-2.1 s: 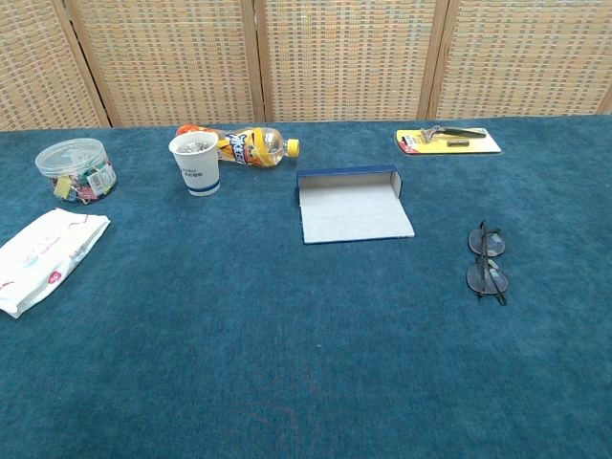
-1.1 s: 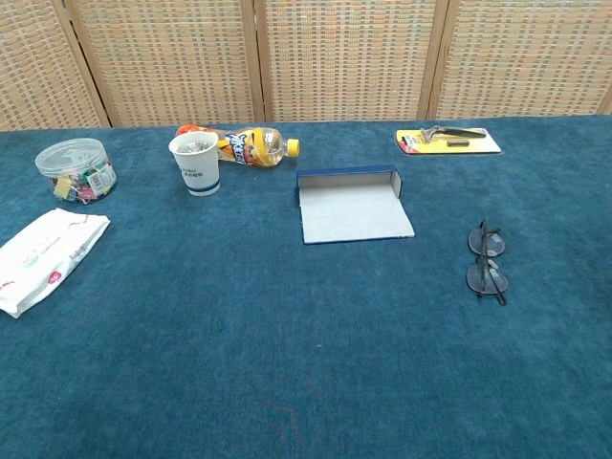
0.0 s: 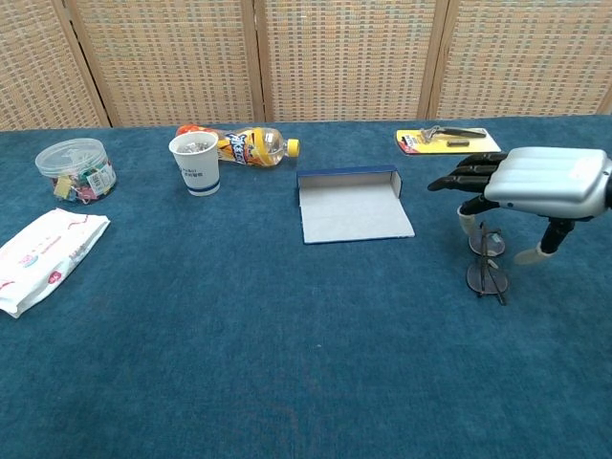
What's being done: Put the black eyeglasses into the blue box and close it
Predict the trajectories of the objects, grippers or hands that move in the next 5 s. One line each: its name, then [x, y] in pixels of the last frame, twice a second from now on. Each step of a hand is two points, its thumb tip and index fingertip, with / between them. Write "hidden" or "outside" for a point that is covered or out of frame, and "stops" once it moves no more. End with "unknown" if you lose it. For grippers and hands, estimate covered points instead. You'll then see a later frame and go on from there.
black eyeglasses: [488, 261] [486, 261] [485, 262] [462, 243] [422, 208] [364, 196] [353, 194] [360, 195] [357, 202] stops
five-fingered robot hand: [516, 259]/[471, 233] [495, 261]/[464, 246] [486, 258]/[474, 252] [462, 238]/[458, 234] [425, 204]/[421, 200] [364, 189]/[360, 184] [356, 188]/[350, 181] [362, 188]/[351, 173] [360, 196]/[328, 133] [345, 199]/[312, 140] [356, 208]/[337, 203]

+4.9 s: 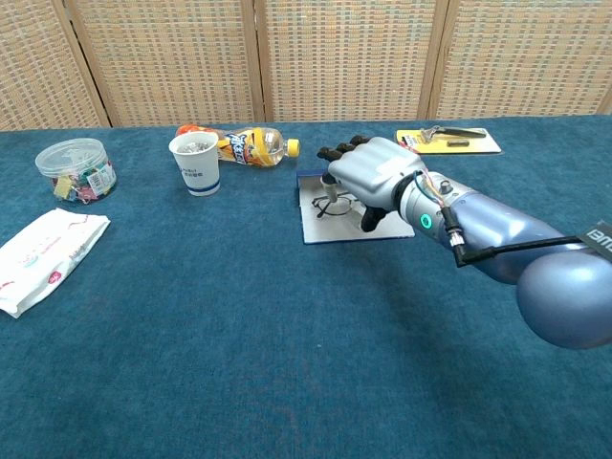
black eyeglasses: [357, 202] [357, 202] [355, 200] [354, 197] [354, 195] [354, 195] [356, 191] [356, 191] [356, 191] [356, 191] [353, 185]
blue box: [353, 204] [353, 204] [353, 204] [353, 204] [353, 204] [353, 204] [356, 203] [356, 203] [356, 203] [356, 203] [352, 186]
five-fingered robot hand: [355, 208]/[334, 201] [361, 208]/[351, 210] [360, 203]/[352, 202] [367, 197]/[360, 195] [365, 198]/[355, 194] [392, 197]/[384, 193] [400, 194]/[393, 190] [365, 243]/[345, 207] [366, 247]/[348, 215] [367, 247]/[351, 215] [363, 214]/[357, 207]

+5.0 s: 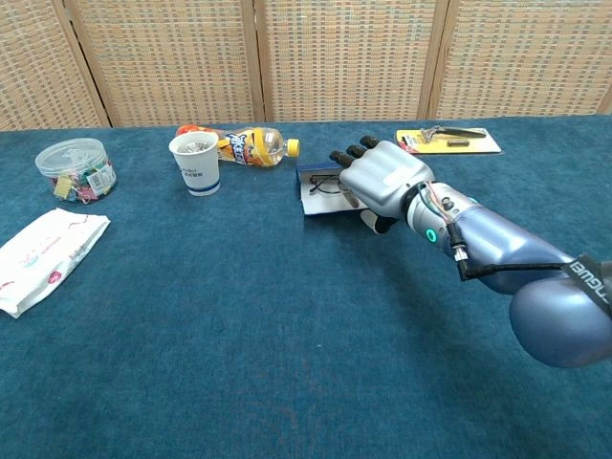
black eyeglasses: [353, 185] [358, 189] [368, 202] [386, 230] hidden hidden hidden hidden hidden hidden hidden
blue box: [352, 186] [356, 192] [365, 202] [387, 231] [393, 239] [393, 242] [393, 242] [393, 242] [414, 254] stops
five-fingered robot hand: [363, 214]/[357, 207] [365, 205]/[360, 193] [382, 203]/[374, 191] [412, 221]/[401, 211] [400, 220]/[389, 211] [409, 233]/[337, 188] [439, 239]/[353, 185] [469, 256]/[375, 214] [441, 267]/[395, 234] [437, 269]/[365, 229] [469, 210]/[374, 141]

